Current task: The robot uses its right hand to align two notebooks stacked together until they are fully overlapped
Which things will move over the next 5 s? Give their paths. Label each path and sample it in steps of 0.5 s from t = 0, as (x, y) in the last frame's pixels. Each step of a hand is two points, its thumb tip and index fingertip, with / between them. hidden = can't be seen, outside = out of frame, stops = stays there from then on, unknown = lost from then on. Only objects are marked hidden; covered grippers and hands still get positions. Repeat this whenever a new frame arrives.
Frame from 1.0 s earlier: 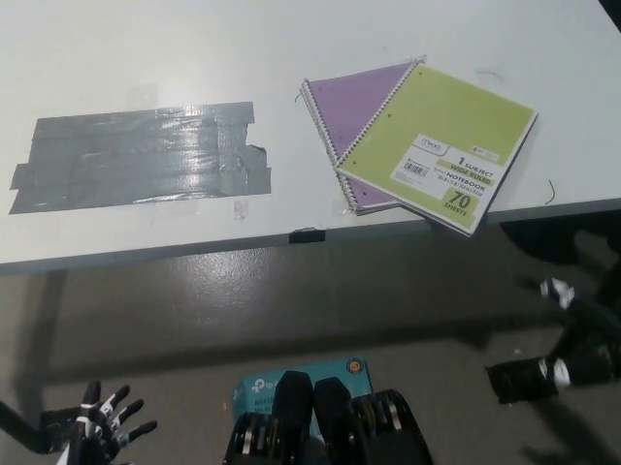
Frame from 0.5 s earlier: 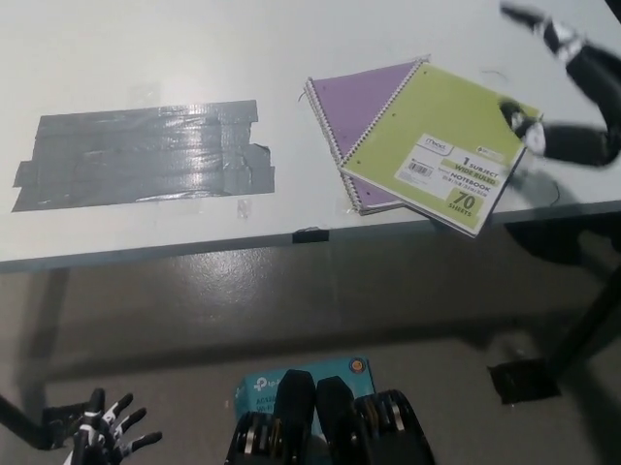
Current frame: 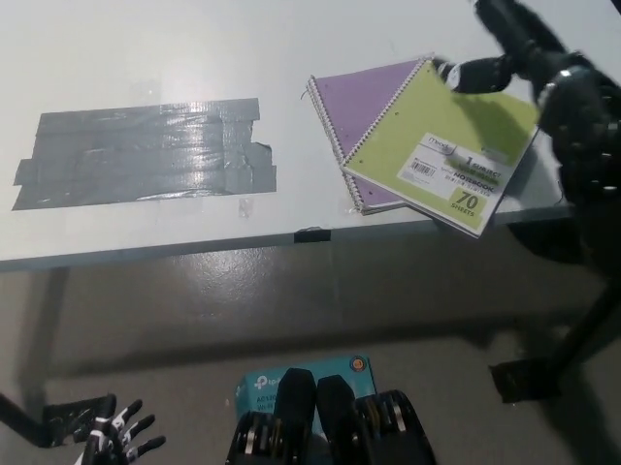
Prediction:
green spiral notebook: (449, 143) (449, 141) (448, 141) (446, 141) (458, 142) (470, 146) (459, 148) (452, 152) (436, 149) (423, 139) (408, 137)
purple spiral notebook: (401, 131) (401, 131) (400, 131) (399, 131) (403, 131) (403, 132) (400, 132) (397, 133) (390, 133) stops
left robot hand: (111, 396)/(141, 403) (127, 398)/(151, 405) (140, 400)/(157, 406) (158, 406)/(170, 409) (157, 407)/(171, 410) (159, 408)/(180, 413) (161, 407)/(182, 412) (159, 409)/(183, 414) (161, 407)/(185, 412) (164, 402)/(188, 406) (170, 398)/(193, 401)
right robot hand: (436, 63)/(456, 0) (394, 130)/(415, 34) (402, 159)/(436, 72) (406, 174)/(439, 107) (417, 175)/(438, 134) (432, 181)/(451, 141) (438, 193)/(437, 158) (446, 203)/(433, 170) (442, 202)/(422, 168) (434, 193)/(410, 158) (428, 193)/(400, 159)

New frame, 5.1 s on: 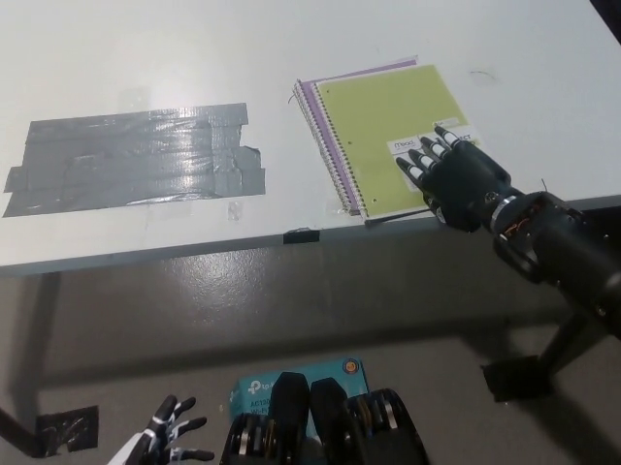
green spiral notebook: (405, 138) (400, 136) (395, 134) (389, 131) (382, 128) (376, 126) (383, 126) (388, 125) (389, 125) stops
left robot hand: (172, 397)/(194, 400) (174, 397)/(195, 399) (175, 398)/(197, 400) (178, 401)/(199, 403) (178, 408)/(198, 410) (178, 411)/(198, 414) (177, 414)/(197, 417) (177, 417)/(196, 421) (175, 428)/(194, 432) (172, 443)/(191, 449) (168, 446)/(188, 451)
right robot hand: (427, 194)/(398, 160) (424, 193)/(394, 158) (418, 190)/(390, 155) (412, 188)/(386, 153) (402, 186)/(380, 152) (390, 187)/(375, 150) (391, 186)/(379, 149) (395, 185)/(383, 149) (402, 145)/(373, 97) (409, 78)/(353, 11) (454, 22)/(456, 0)

